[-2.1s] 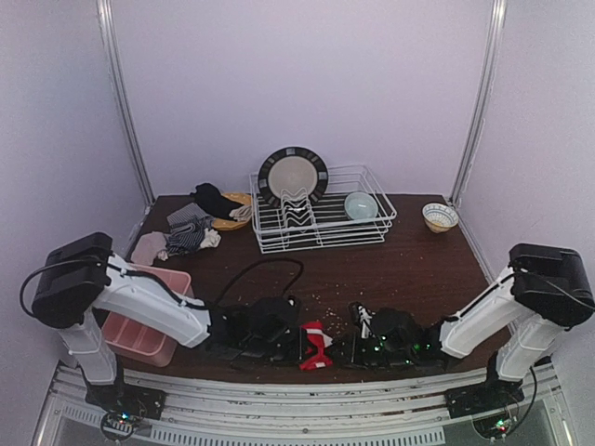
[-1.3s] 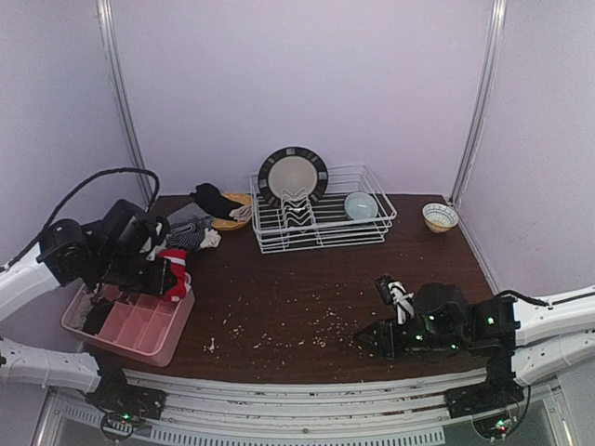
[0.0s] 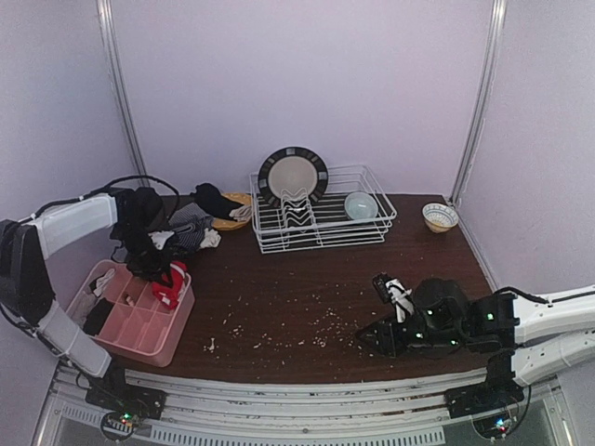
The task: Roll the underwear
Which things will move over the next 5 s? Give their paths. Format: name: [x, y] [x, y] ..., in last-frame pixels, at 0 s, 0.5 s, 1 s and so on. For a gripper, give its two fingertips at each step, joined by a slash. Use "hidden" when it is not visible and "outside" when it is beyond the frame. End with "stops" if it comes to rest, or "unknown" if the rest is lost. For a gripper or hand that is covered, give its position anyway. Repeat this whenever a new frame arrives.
navy striped underwear: [187, 237] [187, 237] [187, 237] [187, 237] [187, 237] [187, 237] [187, 237] [187, 224] [312, 283] [349, 323] [351, 329]
left gripper: [167, 286]/[173, 282] [171, 294]/[177, 292] [169, 302]/[176, 299] [176, 297]/[183, 294] [175, 255]/[175, 245] [175, 240]/[176, 230] [178, 243]/[184, 236] [178, 221]/[185, 217] [270, 251]/[273, 247] [293, 309]/[290, 300] [298, 331]/[295, 322]
right gripper: [356, 337]/[355, 333] [356, 335]/[355, 331] [359, 334]/[358, 329] [354, 330]/[354, 324] [385, 320]/[377, 298] [408, 307]/[397, 278] [422, 296]/[411, 266] [441, 284]/[432, 250] [442, 286]/[433, 253] [404, 325]/[396, 303] [399, 343]/[393, 330]

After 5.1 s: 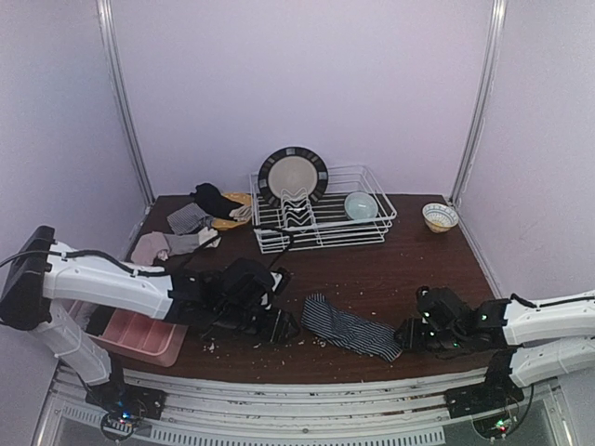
navy striped underwear: [351, 329] [351, 313] [337, 330] [338, 331] [338, 332] [335, 334] [325, 342] stops
left gripper: [299, 334]/[297, 325] [268, 306]/[268, 300] [234, 303]/[234, 297] [272, 323]/[271, 316] [290, 333]/[289, 326] [282, 331]/[281, 324] [258, 324]/[257, 316] [263, 340]/[262, 333] [281, 344]/[279, 336] [294, 351]/[292, 344] [296, 345]/[294, 340]
right gripper: [400, 346]/[394, 334] [383, 286]/[381, 281] [351, 367]/[349, 362] [370, 335]/[367, 327] [368, 327]/[366, 319] [345, 331]/[342, 325] [287, 344]/[286, 338] [335, 337]/[331, 329] [352, 358]/[351, 349] [358, 362]/[357, 354] [360, 363]/[359, 356]

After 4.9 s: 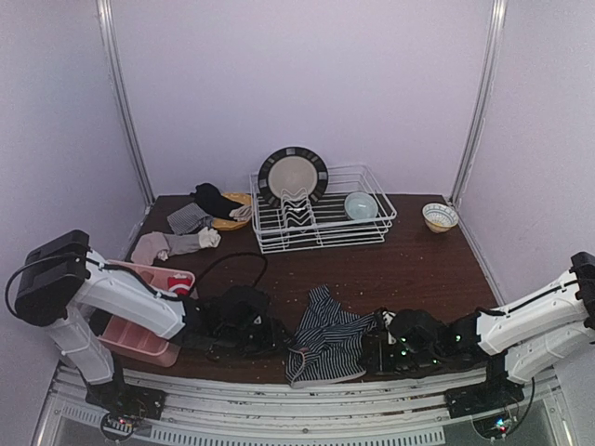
navy striped underwear: [328, 342] [327, 343] [335, 278] [330, 272] [328, 231] [329, 293] [328, 310] [326, 316] [339, 318] [351, 320] [351, 320]
left gripper: [297, 345]/[295, 339] [290, 349]/[289, 345] [257, 233]/[256, 229] [257, 213]/[256, 209] [265, 203]/[264, 198] [254, 316]/[254, 310] [259, 347]/[258, 338] [267, 330]/[266, 321] [269, 316]/[267, 308] [272, 310]/[270, 303] [259, 300]/[257, 292]
right gripper: [360, 362]/[359, 356] [359, 365]/[358, 360] [393, 262]/[392, 256] [411, 244]/[410, 239] [394, 221]/[393, 216] [398, 314]/[397, 309] [399, 337]/[397, 330] [373, 338]/[372, 332] [392, 335]/[391, 328] [383, 338]/[381, 331] [305, 360]/[301, 354]

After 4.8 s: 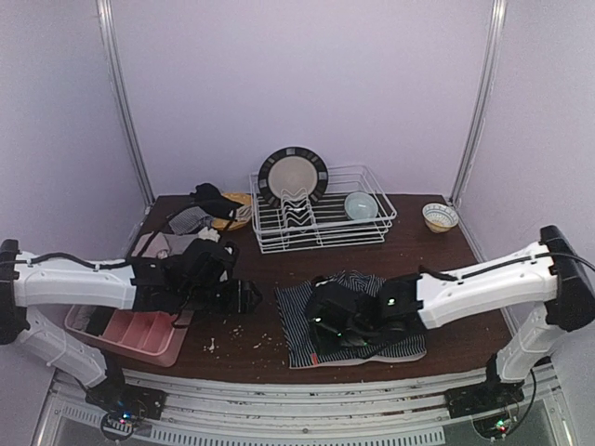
navy striped underwear: [351, 320] [351, 320] [352, 322] [352, 325] [351, 326] [329, 330] [312, 335] [324, 336] [338, 334] [349, 334] [348, 334]
left gripper: [262, 300]/[260, 293] [252, 299]/[250, 292] [264, 310]/[262, 302] [277, 320]/[274, 312] [277, 320]/[276, 314] [256, 312]/[255, 307] [246, 303]/[247, 299] [280, 298]/[284, 296] [321, 289]/[325, 287] [344, 290]/[349, 288] [349, 287]/[360, 286]
right gripper: [316, 352]/[312, 346] [282, 379]/[277, 371] [301, 394]/[296, 389] [321, 409]/[316, 406] [320, 412]/[315, 408] [301, 414]/[295, 410] [295, 402]/[291, 398] [331, 371]/[329, 366] [372, 354]/[371, 349] [396, 350]/[395, 346] [397, 351]/[392, 337]

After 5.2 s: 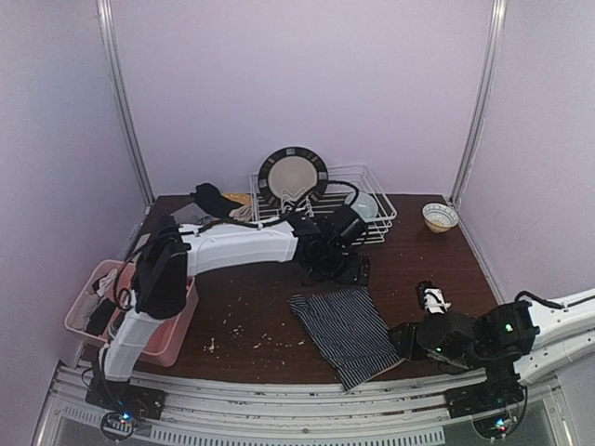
navy striped underwear: [348, 334] [348, 334] [348, 334] [348, 334] [349, 336] [346, 339] [336, 342] [325, 345] stops
left gripper: [351, 283]/[365, 283] [312, 294]/[324, 291] [304, 298]/[315, 294] [297, 301]/[306, 297] [295, 304]/[302, 301] [293, 308]/[298, 304] [287, 310]/[291, 307] [284, 317]/[288, 312] [282, 321]/[286, 315] [271, 307]/[273, 300] [299, 295]/[309, 290]
right gripper: [396, 351]/[388, 332] [373, 351]/[365, 337] [373, 343]/[366, 332] [374, 335]/[368, 327] [376, 333]/[371, 327] [364, 336]/[359, 331] [333, 341]/[327, 337] [314, 356]/[309, 351] [311, 370]/[305, 364] [295, 350]/[286, 337] [353, 339]/[343, 331]

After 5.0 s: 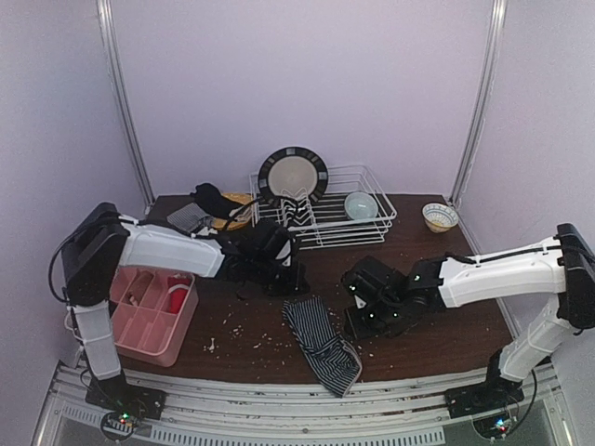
navy striped underwear: [323, 346] [323, 346] [322, 346] [322, 344] [329, 337] [336, 330] [326, 324] [325, 322] [316, 322] [312, 321] [308, 319]
left gripper: [299, 295]/[310, 290] [302, 308]/[311, 304] [303, 303]/[310, 299] [306, 298]/[313, 294] [323, 295]/[330, 291] [341, 292]/[347, 288] [327, 287]/[333, 283] [271, 287]/[272, 281] [251, 303]/[251, 297] [245, 307]/[245, 301] [239, 311]/[239, 305]
right gripper: [354, 339]/[345, 331] [345, 374]/[336, 366] [342, 378]/[335, 371] [341, 382]/[334, 375] [344, 386]/[338, 381] [348, 391]/[342, 387] [336, 378]/[330, 373] [350, 342]/[342, 334] [332, 382]/[325, 374] [320, 380]/[309, 372] [307, 379]/[293, 370]

